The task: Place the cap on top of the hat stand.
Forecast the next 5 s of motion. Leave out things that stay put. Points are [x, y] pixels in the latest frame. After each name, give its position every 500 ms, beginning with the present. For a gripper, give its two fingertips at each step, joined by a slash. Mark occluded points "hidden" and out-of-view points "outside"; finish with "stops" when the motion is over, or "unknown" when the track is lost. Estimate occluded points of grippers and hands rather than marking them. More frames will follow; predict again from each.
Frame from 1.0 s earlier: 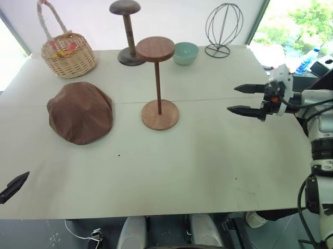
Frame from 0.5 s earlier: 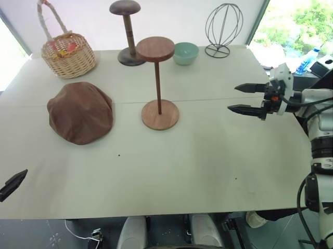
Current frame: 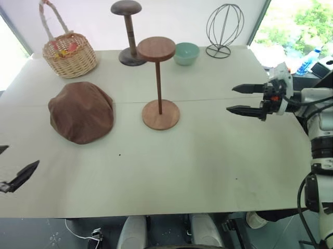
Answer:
brown flat cap: [81, 113] [81, 113] [81, 113] [82, 111] [79, 112] [90, 54] [112, 5] [153, 36] [158, 61] [158, 69] [155, 68]
left gripper: [9, 146]/[40, 160] [56, 126]/[80, 145] [85, 123]/[97, 139] [88, 112]/[96, 127] [86, 117]/[89, 122] [81, 60]/[85, 67] [87, 8]/[91, 18] [129, 39]/[129, 46] [139, 68]/[141, 80] [129, 79]/[136, 99] [101, 85]/[108, 104]
right gripper: [232, 89]/[226, 108] [213, 96]/[216, 124] [213, 98]/[212, 126] [212, 96]/[209, 124] [213, 92]/[209, 120] [219, 86]/[214, 113] [224, 80]/[219, 107] [233, 69]/[225, 95] [236, 62]/[227, 87] [231, 64]/[221, 91] [217, 71]/[208, 101]

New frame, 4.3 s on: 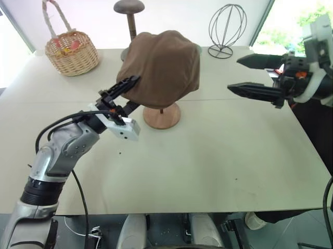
brown flat cap: [159, 69] [156, 69] [153, 68] [151, 68] [148, 68] [145, 68] [145, 67] [147, 60] [146, 62] [145, 69] [142, 69]
left gripper: [140, 76]/[147, 98] [112, 82]/[119, 102] [84, 88]/[92, 107] [68, 103]/[73, 122] [72, 96]/[75, 118] [73, 91]/[77, 114] [75, 91]/[79, 113] [77, 92]/[82, 113] [75, 88]/[81, 110] [72, 80]/[79, 103] [69, 74]/[76, 96]
right gripper: [236, 61]/[227, 87] [222, 68]/[213, 97] [208, 75]/[200, 107] [194, 80]/[185, 115] [171, 81]/[165, 109] [153, 80]/[151, 102] [148, 80]/[148, 92] [160, 65]/[160, 73] [165, 61]/[161, 81] [179, 76]/[171, 107] [212, 79]/[206, 112]

